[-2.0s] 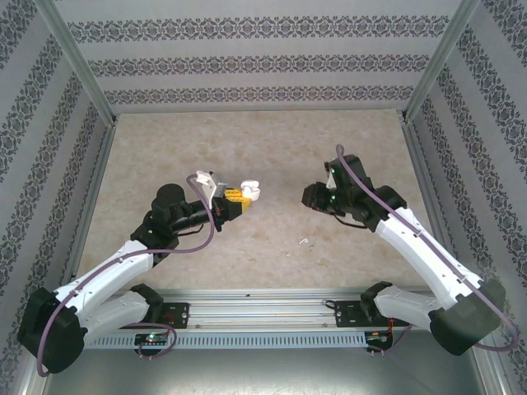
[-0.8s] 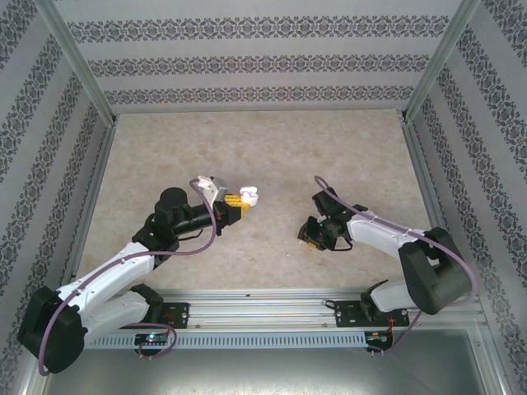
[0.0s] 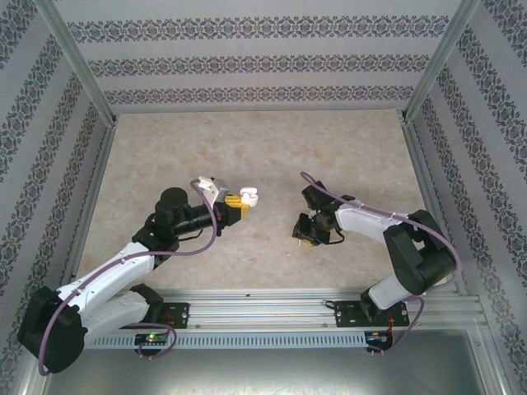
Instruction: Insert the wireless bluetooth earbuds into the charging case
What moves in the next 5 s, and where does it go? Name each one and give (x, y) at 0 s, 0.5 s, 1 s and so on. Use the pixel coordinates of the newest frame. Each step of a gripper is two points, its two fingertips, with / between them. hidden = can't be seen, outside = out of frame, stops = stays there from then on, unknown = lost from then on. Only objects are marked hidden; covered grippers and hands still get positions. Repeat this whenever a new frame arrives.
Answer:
white charging case: (249, 197) (249, 197) (250, 194) (251, 191) (253, 188) stops
robot's left gripper: (245, 203)/(247, 205) (245, 203)/(247, 205) (246, 203)/(247, 205) (248, 199)/(249, 201) (249, 194)/(251, 196) stops
robot's right gripper: (296, 237)/(303, 240) (298, 239)/(302, 240) (301, 225)/(303, 225) (291, 196)/(293, 196) (275, 181)/(277, 181) (263, 180)/(265, 180) (258, 177)/(260, 177) (256, 179)/(258, 179) (256, 181)/(258, 181) (254, 182)/(260, 182) (254, 181)/(263, 181)

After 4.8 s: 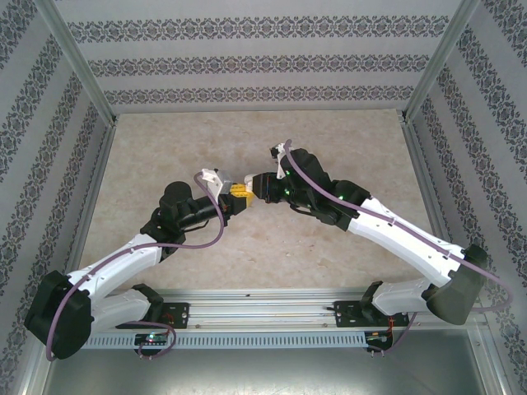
white charging case: (253, 185) (253, 185) (259, 190) (261, 191) (260, 189) (259, 183) (260, 192) (261, 202) (261, 209) stops
robot's left gripper: (250, 191)/(252, 193) (250, 191)/(252, 193) (256, 196)/(257, 198) (257, 195)/(258, 197) (257, 193)/(258, 195) (255, 188)/(257, 189) (253, 202)/(255, 202) (247, 194)/(259, 196) (223, 166)/(241, 171) (172, 184)/(200, 189) (155, 186)/(183, 187)
robot's right gripper: (254, 182)/(262, 182) (256, 176)/(267, 175) (257, 174)/(265, 176) (253, 177)/(259, 179) (261, 179)/(267, 179) (286, 190)/(298, 190) (324, 202)/(348, 205) (336, 195)/(363, 200) (346, 193)/(376, 199) (353, 191)/(383, 197) (356, 185)/(384, 192)

